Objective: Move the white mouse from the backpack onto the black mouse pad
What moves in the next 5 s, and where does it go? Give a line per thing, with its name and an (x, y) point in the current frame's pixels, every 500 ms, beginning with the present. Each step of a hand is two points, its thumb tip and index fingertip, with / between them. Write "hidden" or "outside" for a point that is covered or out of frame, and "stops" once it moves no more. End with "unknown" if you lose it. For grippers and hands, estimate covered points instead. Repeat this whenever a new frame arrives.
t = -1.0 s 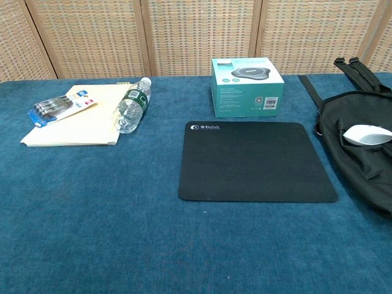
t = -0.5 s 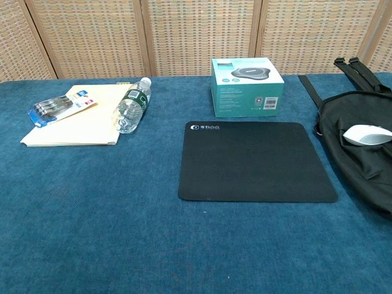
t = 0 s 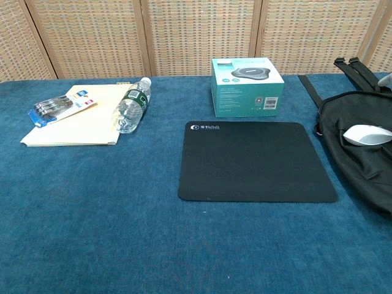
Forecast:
white computer mouse: (368, 135) (368, 135) (368, 135) (363, 134) (329, 128) (261, 145) (252, 154) (249, 149) (245, 147) stops
right robot hand: (391, 113)/(379, 84) (391, 130)/(355, 100) (388, 144)/(353, 119) (380, 144)/(359, 125) (346, 136)/(322, 117) (281, 148)/(249, 133) (272, 154)/(239, 146) (272, 143)/(227, 139) (288, 129)/(222, 118) (341, 102)/(300, 76) (391, 77)/(389, 46)

